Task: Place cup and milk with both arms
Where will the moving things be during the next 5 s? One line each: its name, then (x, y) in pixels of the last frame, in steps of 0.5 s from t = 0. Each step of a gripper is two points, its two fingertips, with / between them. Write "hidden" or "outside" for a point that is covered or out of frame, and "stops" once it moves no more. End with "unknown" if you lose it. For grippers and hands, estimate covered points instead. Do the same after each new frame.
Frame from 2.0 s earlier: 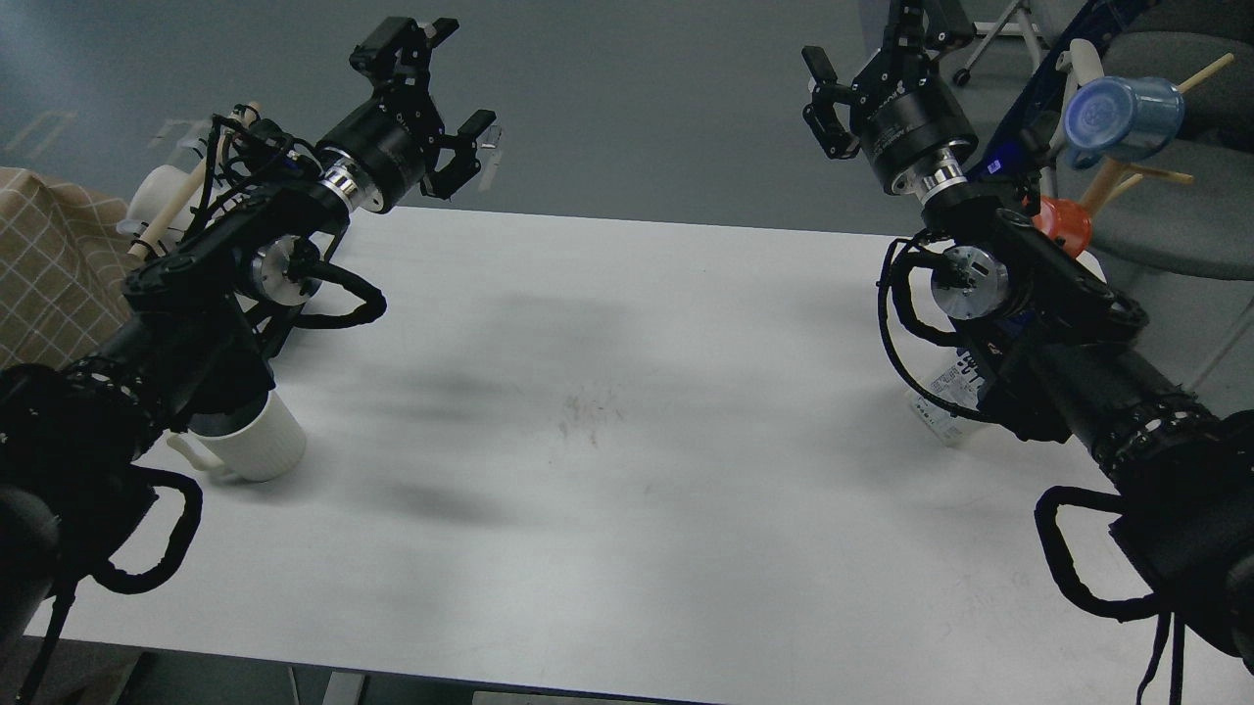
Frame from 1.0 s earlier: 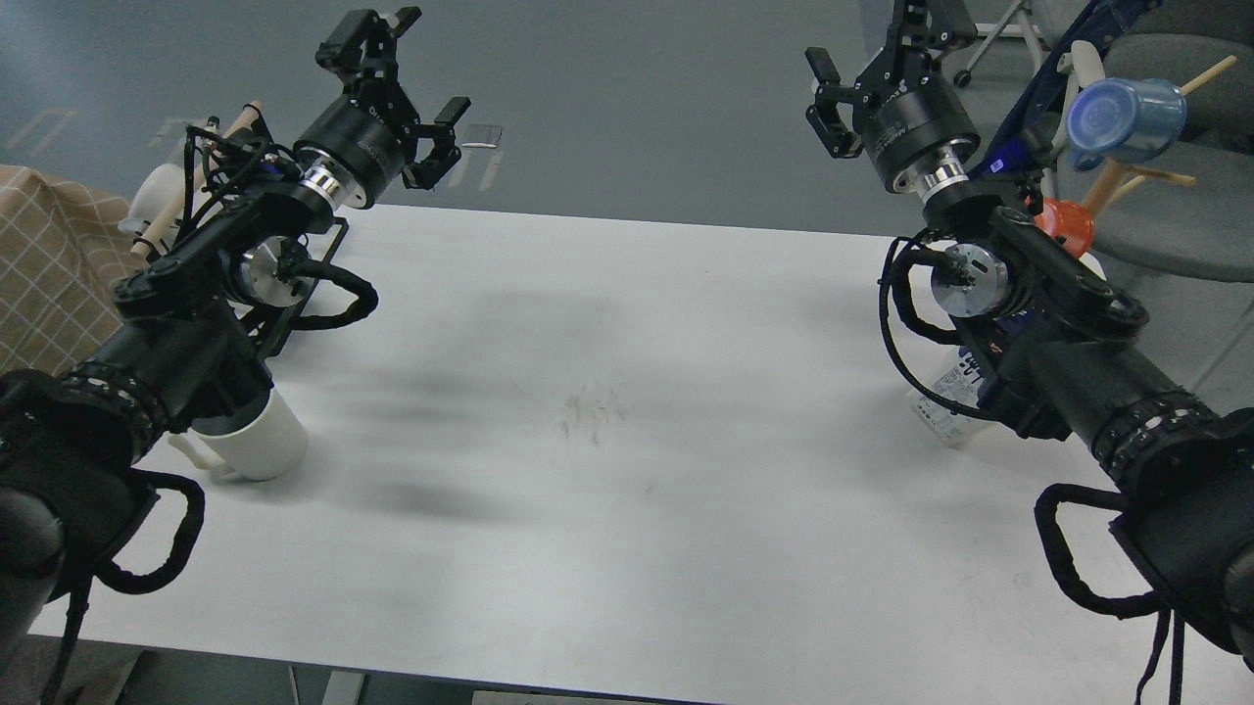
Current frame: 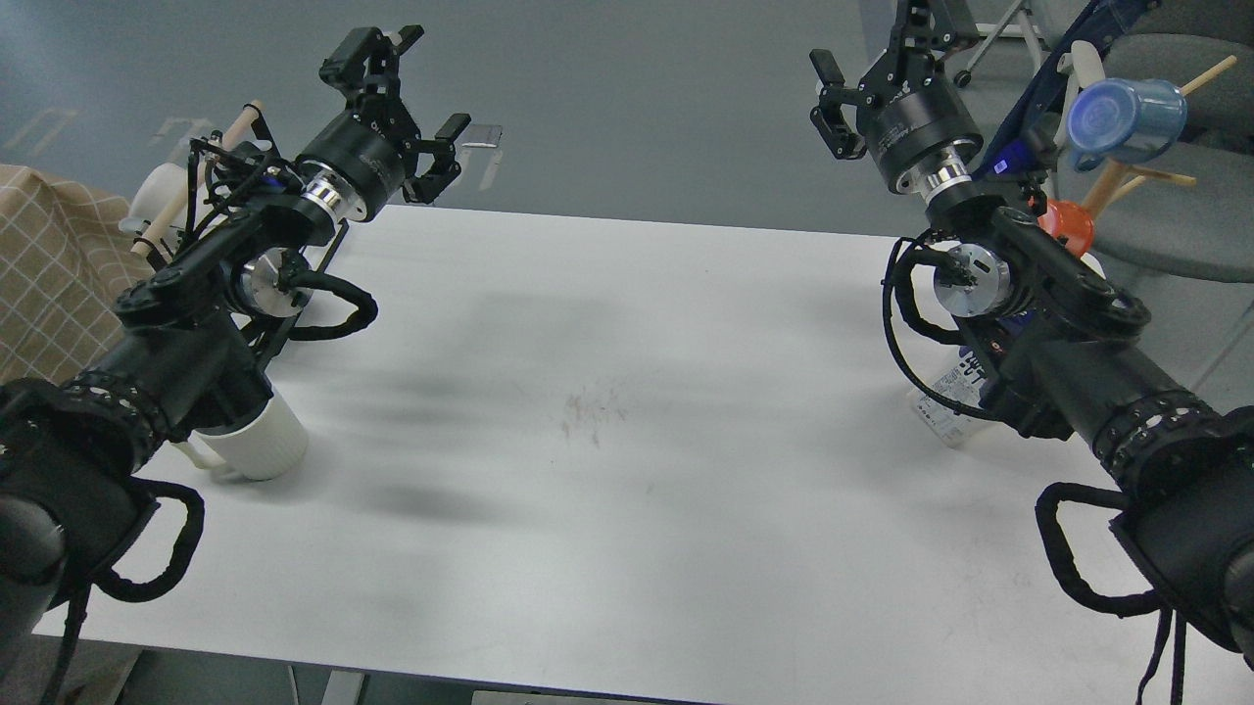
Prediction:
white mug with dark interior: (243, 423) (243, 423) (243, 423) (243, 423) (243, 423) (243, 423) (243, 423) (243, 423) (243, 423) (243, 423) (272, 411)
robot's left gripper: (411, 33)/(457, 113) (416, 25)/(463, 107) (430, 27)/(475, 108) (435, 20)/(481, 102) outside/(487, 88) (418, 17)/(418, 95) (275, 258)/(212, 246) (192, 414)/(119, 393) (232, 394)/(163, 374) (229, 394)/(192, 385) (212, 383)/(212, 383)

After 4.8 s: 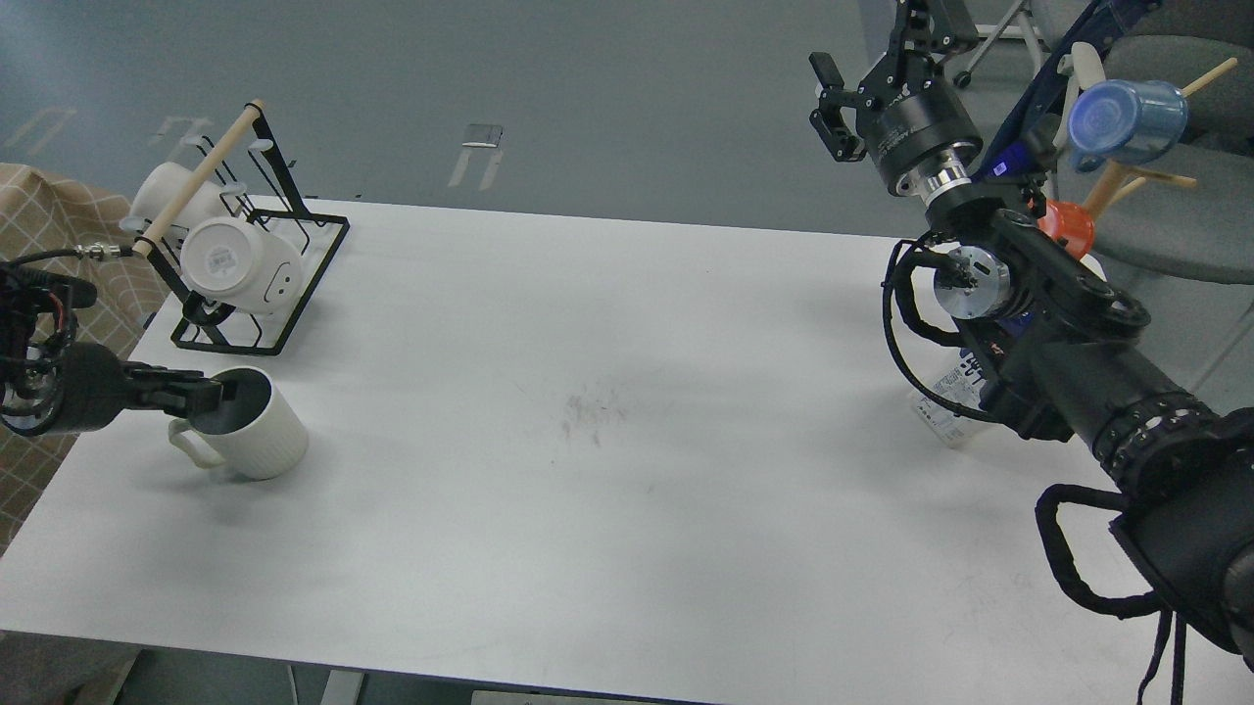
white mug with dark interior: (243, 423) (323, 390) (402, 357) (550, 359) (594, 381) (605, 393) stops
robot's left gripper: (212, 390)/(212, 390) (214, 376)/(214, 376) (343, 327)/(343, 327) (534, 317)/(534, 317) (572, 347)/(572, 347) (589, 351)/(589, 351) (590, 357)/(587, 353) (608, 371)/(564, 331) (640, 68)/(582, 83) outside outside
robot's right gripper: outside/(817, 53) outside/(817, 54) outside/(816, 38) outside outside outside outside outside outside outside (1225, 115)/outside

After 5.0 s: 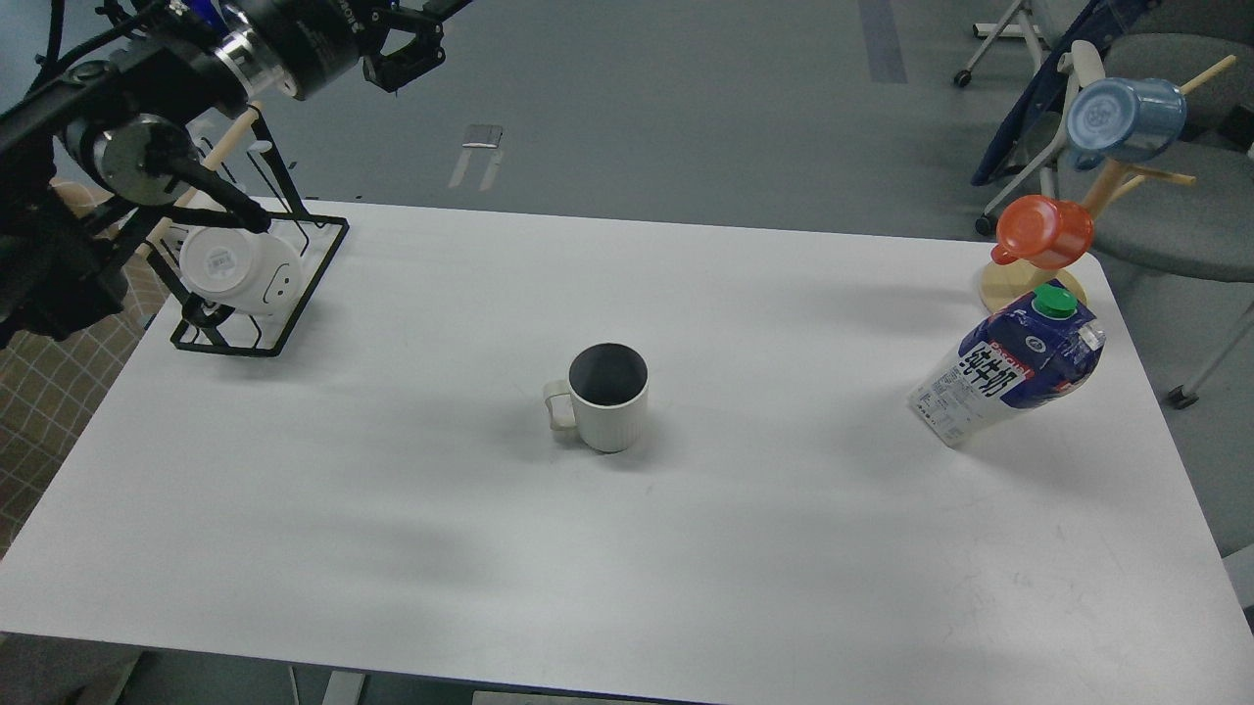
blue and white milk carton: (1005, 366) (1005, 366) (1005, 366) (1005, 366) (975, 318) (844, 304) (747, 323) (719, 330) (713, 337) stops
robot's left gripper: outside outside/(486, 4) outside/(485, 13) outside/(480, 17) outside/(481, 18) outside/(483, 32) outside/(479, 42) outside/(479, 42) outside/(477, 41) stops
robot's right gripper: (1227, 127)/outside (1145, 393)/(1223, 358) (1043, 401)/(1109, 370) (1001, 372)/(1039, 354) (1012, 330)/(1012, 330) (866, 289)/(866, 289) (759, 312)/(759, 312) (733, 322)/(735, 319) (725, 336)/(737, 324) (719, 352)/(757, 316) (728, 351)/(766, 314)

